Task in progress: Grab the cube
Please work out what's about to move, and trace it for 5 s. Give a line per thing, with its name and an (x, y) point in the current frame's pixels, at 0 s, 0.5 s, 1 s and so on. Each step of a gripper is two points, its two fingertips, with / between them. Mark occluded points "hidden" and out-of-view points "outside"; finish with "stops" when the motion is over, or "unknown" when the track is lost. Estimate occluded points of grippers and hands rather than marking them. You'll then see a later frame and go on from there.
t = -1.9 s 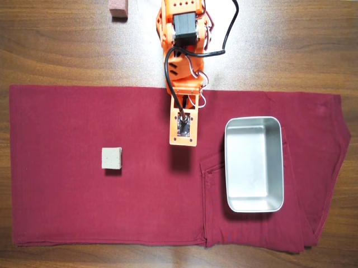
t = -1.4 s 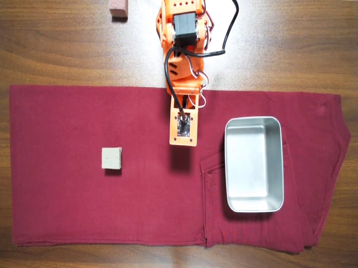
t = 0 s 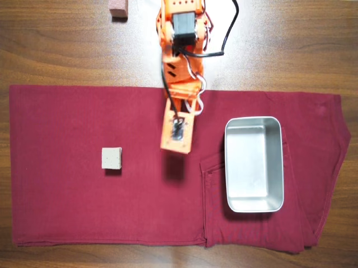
beige cube: (112, 158) (112, 158) hidden hidden hidden hidden (238, 164) stops
orange robot gripper: (178, 125)/(182, 126) (101, 153)/(126, 165) (104, 158)/(125, 180) (120, 159)/(135, 169) (193, 178)/(215, 181) (232, 173)/(252, 172) (201, 208)/(215, 207) (185, 146)/(191, 146) (183, 124)/(187, 124) stops

